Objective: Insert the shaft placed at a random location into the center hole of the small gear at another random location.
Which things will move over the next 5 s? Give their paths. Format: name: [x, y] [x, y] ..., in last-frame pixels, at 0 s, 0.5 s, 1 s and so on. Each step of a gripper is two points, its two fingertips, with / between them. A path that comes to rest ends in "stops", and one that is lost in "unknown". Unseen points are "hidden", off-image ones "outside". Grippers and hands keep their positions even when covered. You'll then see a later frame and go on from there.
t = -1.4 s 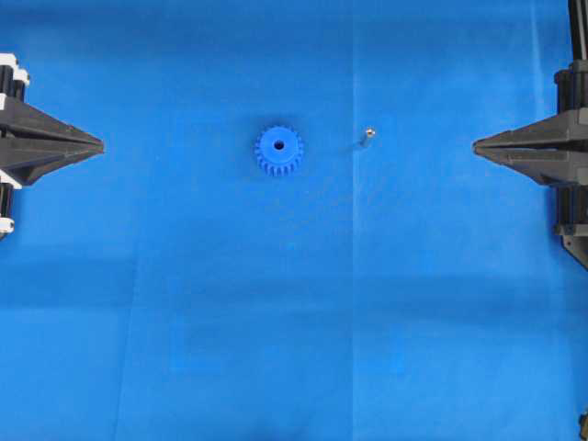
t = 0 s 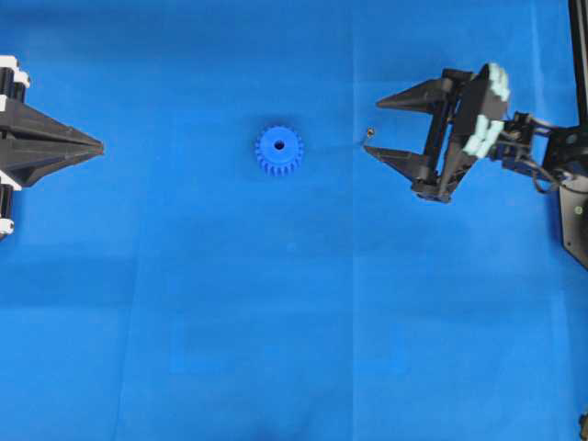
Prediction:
small metal shaft: [367, 137] [367, 137] [367, 136] [369, 134] [368, 125] [335, 128] [297, 130] [278, 132] stops
robot's right gripper: [365, 144]/[380, 102] [357, 146]/[373, 110] [363, 131]/[366, 125] [364, 129]/[366, 123] [370, 120]/[372, 114] [343, 125]/[345, 119] [276, 125]/[278, 119] [270, 128]/[272, 122] [270, 132]/[272, 126] [268, 124]/[270, 119] [266, 126]/[267, 120]

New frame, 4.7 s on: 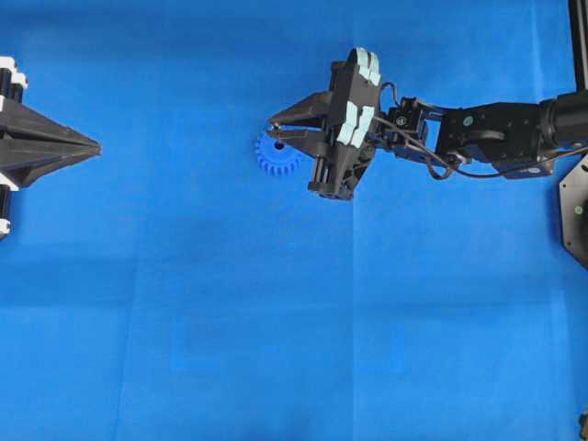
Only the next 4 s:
small metal shaft: [277, 131] [275, 135] [276, 139] [277, 145] stops
robot's right gripper: [266, 127]/[268, 121] [264, 132]/[266, 126] [265, 136]/[267, 130] [267, 142]/[269, 136] [267, 142]/[269, 136] [260, 160]/[278, 114] [257, 145]/[273, 100] [258, 145]/[274, 97] [273, 152]/[288, 104]

